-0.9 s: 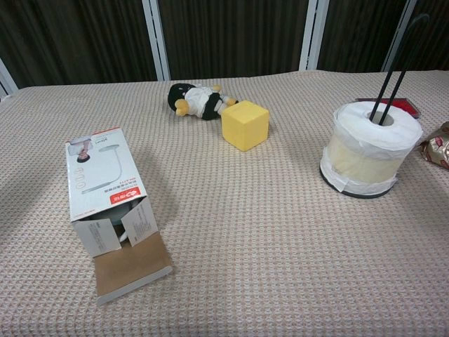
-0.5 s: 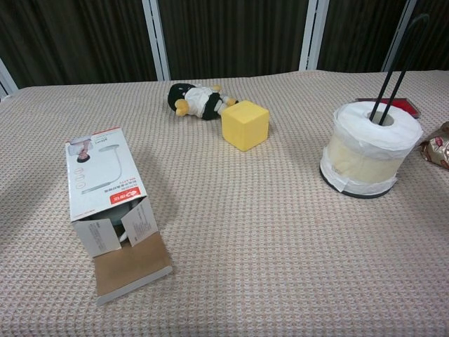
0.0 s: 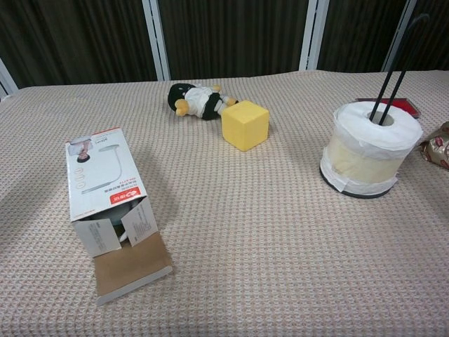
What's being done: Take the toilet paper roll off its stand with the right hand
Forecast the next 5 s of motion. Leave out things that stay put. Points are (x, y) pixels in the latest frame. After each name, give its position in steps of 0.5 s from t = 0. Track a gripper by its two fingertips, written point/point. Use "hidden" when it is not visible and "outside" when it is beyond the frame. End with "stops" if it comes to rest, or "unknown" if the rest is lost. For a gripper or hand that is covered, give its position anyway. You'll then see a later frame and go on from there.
white toilet paper roll: (370, 147) (370, 147) (369, 147) (365, 149) (368, 148) (387, 100) hidden hidden hidden hidden hidden
black wire roll stand: (374, 124) (374, 124) (374, 124) (372, 125) (375, 123) (377, 118) (370, 117) stops
black robot gripper: outside (441, 103)/(422, 44) (394, 127)/(379, 72) (361, 144)/(350, 92) (361, 143)/(354, 95) (379, 93)/(375, 50) outside outside outside outside outside

